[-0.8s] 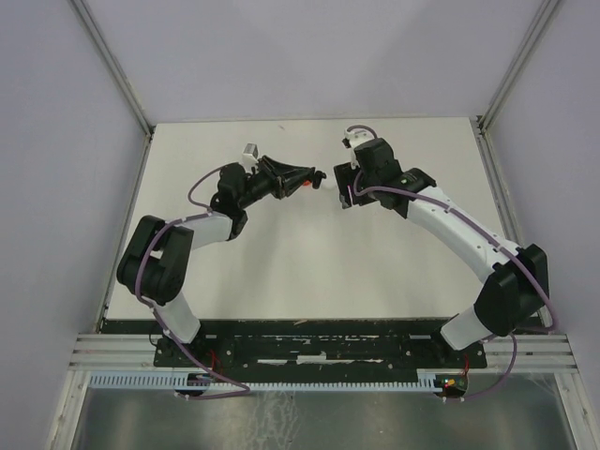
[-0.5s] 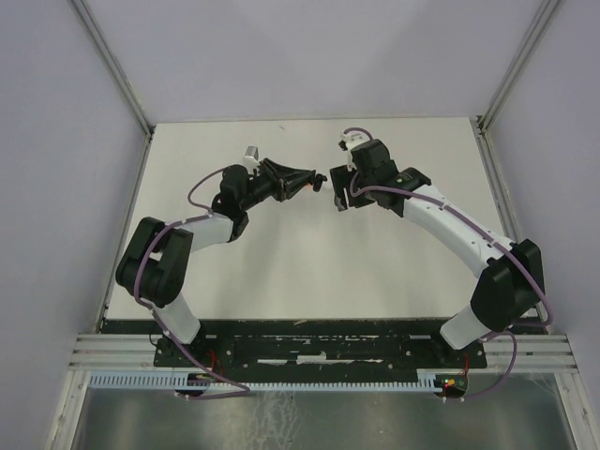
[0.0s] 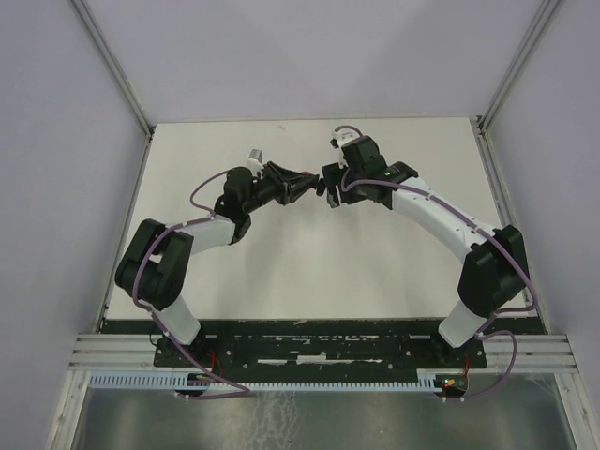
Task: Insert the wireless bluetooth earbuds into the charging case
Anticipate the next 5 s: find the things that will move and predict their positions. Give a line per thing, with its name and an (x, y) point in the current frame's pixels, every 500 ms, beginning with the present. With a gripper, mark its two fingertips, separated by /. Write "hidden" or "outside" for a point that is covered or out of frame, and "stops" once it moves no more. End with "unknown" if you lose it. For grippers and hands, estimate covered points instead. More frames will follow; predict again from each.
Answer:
black round charging case: (321, 187) (319, 190) (320, 180) (326, 179) (331, 179) (333, 179) stops
robot's left gripper: (314, 182)/(315, 178) (313, 185)/(313, 181) (312, 176)/(312, 173) (318, 176)/(318, 172) (324, 178)/(325, 173) (325, 179)/(325, 174) (326, 180)/(326, 176) (326, 180)/(326, 176) (328, 180)/(328, 176) stops
robot's right gripper: (329, 200)/(351, 193) (327, 193)/(349, 187) (332, 206)/(355, 207) (323, 198)/(346, 199) (325, 193)/(348, 190) (327, 188)/(352, 182) (333, 186)/(359, 180) stops

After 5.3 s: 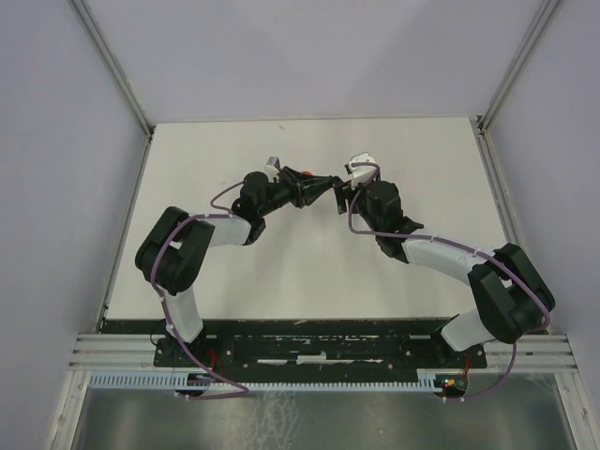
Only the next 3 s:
black round charging case: (337, 182) (337, 182) (325, 183) (316, 191) (308, 201) (308, 208) (307, 212)
robot's left gripper: (331, 184)/(330, 180) (331, 185)/(330, 180) (321, 186)/(321, 182) (306, 198)/(307, 195) (301, 204)/(303, 201) (302, 211)/(304, 208) (294, 215)/(304, 200)
robot's right gripper: (336, 190)/(359, 180) (340, 189)/(363, 179) (349, 189)/(375, 181) (354, 202)/(385, 196) (353, 206)/(384, 200) (353, 208)/(384, 202) (384, 200)/(417, 205)

